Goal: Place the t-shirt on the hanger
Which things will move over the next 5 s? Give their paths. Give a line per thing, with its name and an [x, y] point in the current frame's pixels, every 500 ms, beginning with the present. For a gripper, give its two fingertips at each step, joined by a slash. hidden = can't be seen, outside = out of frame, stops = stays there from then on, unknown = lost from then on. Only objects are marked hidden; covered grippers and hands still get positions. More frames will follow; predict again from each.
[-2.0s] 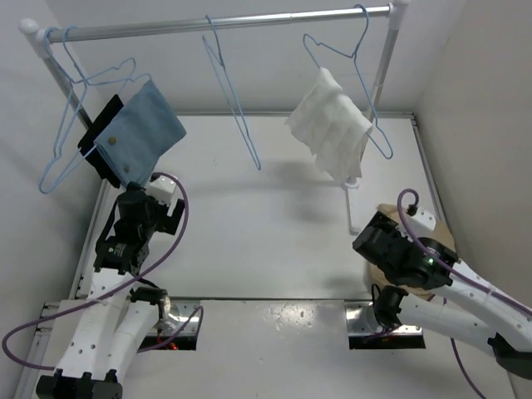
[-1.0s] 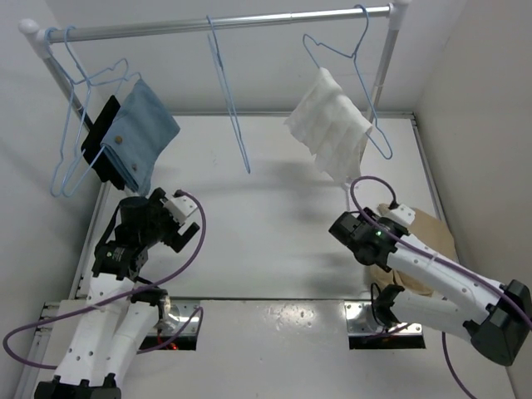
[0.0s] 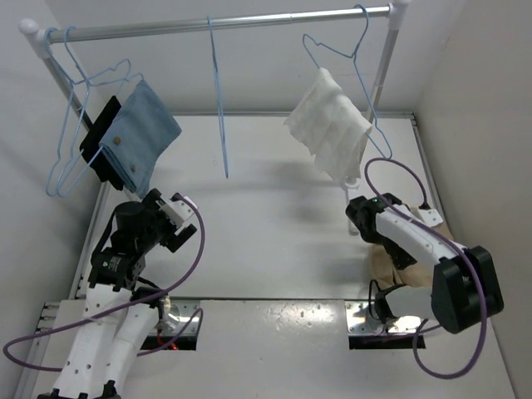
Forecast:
tan t-shirt: [410, 251] [410, 251] [398, 248] [381, 244] [359, 241] [344, 241] [315, 239] [246, 224] [260, 225] stops
robot's left gripper: [163, 204]/[185, 228] [160, 205]/[182, 229] [161, 206]/[184, 229] [168, 208]/[188, 230] [170, 208]/[190, 230] [180, 212]/[196, 237] [189, 211]/[204, 237] [188, 203]/[206, 228] [201, 215]/[212, 242] [232, 234]/[234, 263] [234, 257]/[234, 257]
robot's right gripper: [401, 235]/[416, 262] [407, 242]/[407, 243] [393, 229]/[393, 230] [365, 212]/[366, 212] [337, 212]/[338, 212] [314, 224]/[314, 224] [269, 207]/[270, 206] [257, 191]/[258, 190] [288, 229]/[311, 208] [260, 227]/[277, 208] [262, 206]/[263, 205]

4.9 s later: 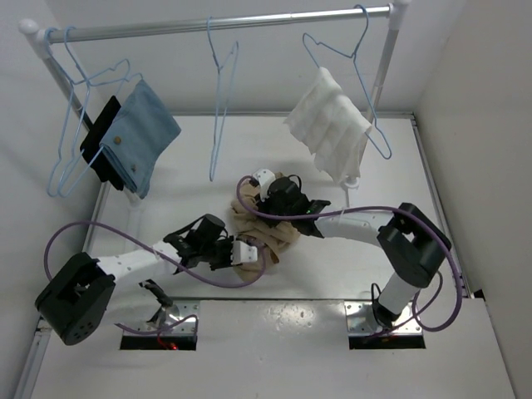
tan t-shirt: [263, 224] [257, 215] [252, 210] [252, 226] [251, 230] [249, 230] [248, 230] [248, 231] [254, 236] stops
robot's left gripper: [235, 255]/[235, 261] [218, 245]/[218, 245] [200, 220]/[200, 220] [215, 243]/[209, 273] [179, 215]/[198, 237] [169, 214]/[192, 233] [169, 214]/[192, 232] [168, 211]/[191, 229] [181, 213]/[200, 235] [230, 202]/[236, 231] [251, 240]/[249, 250]
robot's right gripper: [259, 214]/[260, 213] [286, 179]/[287, 179] [295, 173]/[296, 173] [287, 190]/[313, 187] [242, 236]/[255, 218] [229, 226]/[239, 213] [236, 224]/[237, 224] [221, 233]/[221, 232] [298, 227]/[299, 227] [319, 233]/[347, 236] [304, 234]/[330, 233]

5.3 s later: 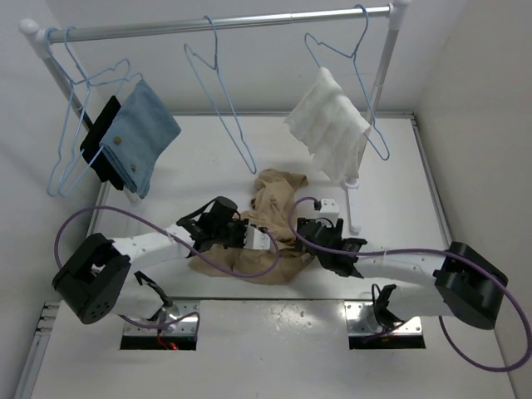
light blue wire hanger: [220, 98] [228, 96] [225, 97] [222, 98] [227, 96] [222, 98] [228, 96] [223, 97] [227, 97] [225, 98] [217, 84]
robot's left gripper: [249, 233]/[249, 235] [251, 223]/[251, 248] [259, 228]/[259, 238] [266, 220]/[261, 249] [262, 218]/[261, 239] [251, 225]/[251, 225] [224, 206]/[224, 206] [203, 202]/[217, 221] [207, 209]/[219, 231] stops
robot's right gripper: [299, 237]/[323, 237] [308, 237]/[310, 237] [306, 227]/[307, 227] [304, 225]/[305, 224] [305, 225]/[306, 225] [304, 224]/[305, 224] [273, 215]/[295, 205] [278, 213]/[304, 197] [274, 185]/[299, 159] [217, 121]/[243, 89] [205, 102]/[231, 83]

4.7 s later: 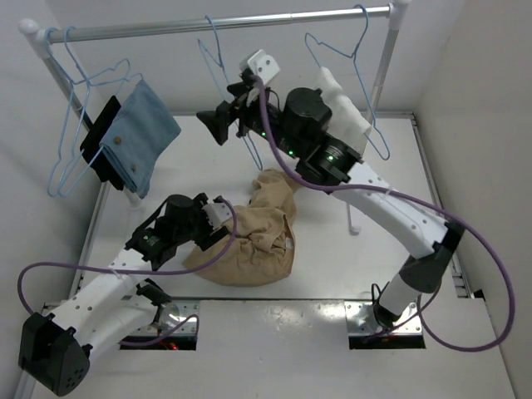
light blue wire hanger: [229, 96] [210, 77] [216, 92] [220, 97] [215, 94] [210, 97] [218, 99] [228, 81] [224, 83] [223, 82] [224, 72]
robot's right gripper: [200, 112]/[228, 86] [205, 104]/[230, 85] [221, 85]/[248, 64] [201, 97]/[227, 82] [218, 97]/[246, 84] [222, 89]/[253, 76] [219, 72]/[252, 61] [218, 79]/[243, 72] [228, 83]/[238, 81] [228, 79]/[230, 78] [228, 70]/[229, 69]

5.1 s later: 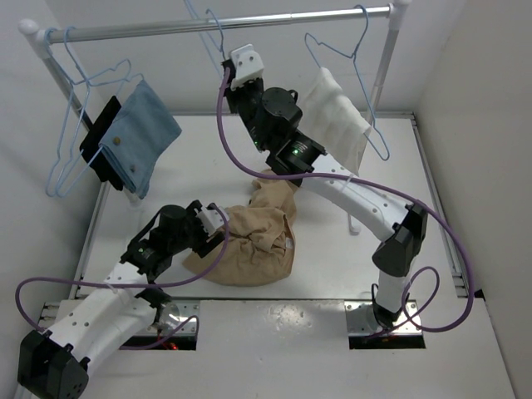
tan t-shirt: [251, 234] [251, 234] [251, 234] [251, 234] [251, 234] [250, 232] [249, 231] [249, 230] [247, 227] [245, 221] [245, 219]
light blue wire hanger: [224, 71] [233, 81] [265, 134] [312, 188] [343, 214] [332, 236] [322, 249] [311, 242] [297, 229] [283, 210] [280, 205]
robot's left gripper: [203, 217]/[217, 237] [204, 217]/[218, 238] [206, 220]/[219, 241] [251, 214]/[256, 239] [272, 220]/[280, 238] [266, 221]/[266, 221] [256, 199]/[256, 199] [259, 207]/[259, 207] [271, 207]/[271, 207] [266, 207]/[266, 207] [256, 218]/[257, 238]
robot's right gripper: [228, 69]/[229, 69] [234, 78]/[236, 77] [256, 114]/[257, 113] [321, 188]/[322, 188] [345, 204]/[346, 204] [333, 227]/[334, 227] [323, 248]/[324, 248] [312, 241]/[313, 240] [306, 226]/[307, 226] [284, 202]/[285, 202] [283, 195]/[285, 195]

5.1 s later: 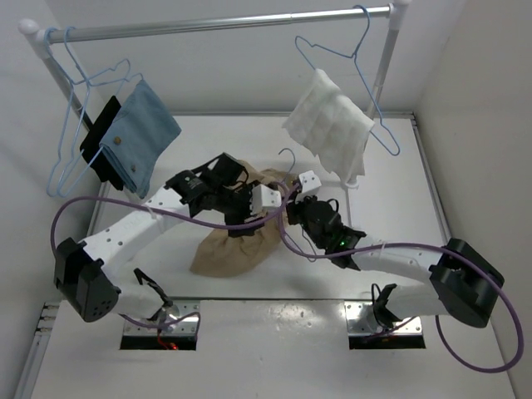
tan t-shirt: [245, 219] [247, 222] [243, 222] [237, 223] [235, 224] [233, 224] [233, 224] [233, 224] [233, 224] [244, 231] [250, 233]
light blue wire hanger: [279, 204] [277, 209] [270, 206] [259, 201] [243, 192] [236, 187] [235, 186] [235, 186] [235, 187] [239, 205] [241, 215]
robot's left gripper: [252, 211]/[253, 233] [256, 164]/[256, 193] [256, 198]/[256, 198] [235, 195]/[235, 196] [218, 197]/[218, 198] [212, 203]/[213, 204] [212, 202]/[213, 203] [213, 202]/[213, 202] [211, 202]/[212, 203] [215, 213]/[216, 214] [218, 219]/[218, 220]
robot's right gripper: [283, 197]/[285, 196] [279, 204]/[280, 203] [279, 202]/[280, 201] [274, 201]/[298, 189] [273, 191]/[303, 181] [259, 190]/[291, 179] [246, 212]/[275, 206] [237, 219]/[262, 219] [249, 226]/[250, 226] [297, 219]/[298, 219] [315, 219]/[316, 220]

